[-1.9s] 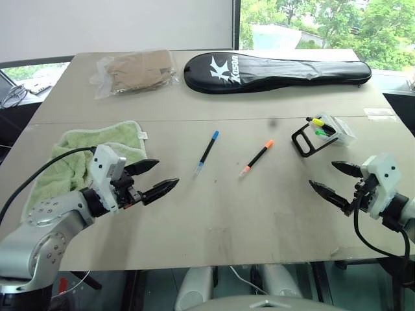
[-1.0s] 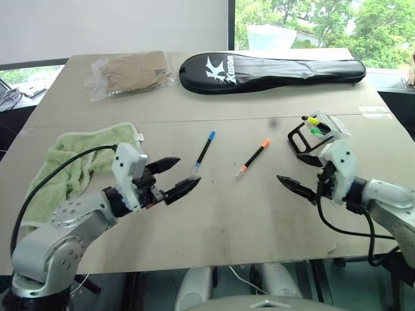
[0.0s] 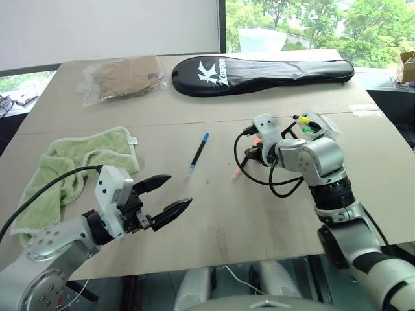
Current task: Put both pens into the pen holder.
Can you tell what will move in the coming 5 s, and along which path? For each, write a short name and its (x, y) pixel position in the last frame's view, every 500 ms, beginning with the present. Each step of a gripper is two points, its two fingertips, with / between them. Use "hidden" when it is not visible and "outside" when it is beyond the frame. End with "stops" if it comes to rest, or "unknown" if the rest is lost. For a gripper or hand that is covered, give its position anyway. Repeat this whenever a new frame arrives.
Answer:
black pen with orange ends: (248, 159) (248, 159) (252, 159) (251, 158) (264, 162) (273, 142) (284, 110) (299, 95) (308, 103) (316, 120) (325, 125)
left gripper: (172, 176)/(193, 198) (169, 174)/(191, 196) (168, 174)/(191, 196) (169, 173)/(191, 194) (169, 174)/(191, 195) (176, 168)/(197, 192) (187, 157)/(206, 186) (191, 160)/(209, 190) (194, 157)/(211, 190) (190, 157)/(208, 188) (183, 149)/(206, 167)
right gripper: (261, 148)/(245, 152) (257, 147)/(242, 152) (258, 147)/(242, 149) (259, 146)/(248, 146) (256, 142)/(248, 145) (264, 125)/(258, 129) (281, 92)/(275, 96) (298, 73)/(292, 80) (302, 84)/(297, 90) (304, 106)/(299, 117) (302, 115)/(290, 142)

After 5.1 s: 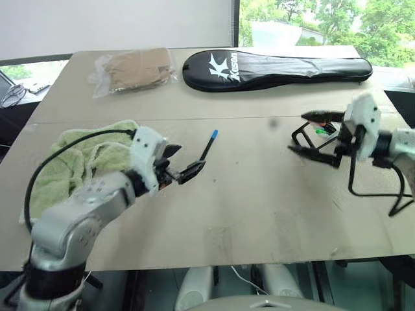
black pen with blue ends: (206, 152) (215, 150) (224, 148) (254, 140) (305, 110) (335, 95) (331, 109) (342, 104) (331, 115) hidden hidden
left gripper: (182, 146)/(206, 161) (196, 151)/(211, 162) (211, 156)/(217, 162) (225, 156)/(229, 165) (231, 142)/(239, 160) (236, 136)/(247, 159) (231, 138)/(243, 160) (231, 139)/(243, 161) (227, 138)/(241, 161) (214, 138)/(231, 158) (200, 137)/(222, 155)
right gripper: (301, 116)/(287, 147) (283, 121)/(269, 144) (265, 126)/(252, 140) (268, 116)/(258, 124) (312, 91)/(304, 96) (336, 81)/(330, 85) (330, 94)/(323, 100) (340, 89)/(333, 96) (322, 105)/(316, 115) (313, 114)/(300, 132) (303, 122)/(284, 148)

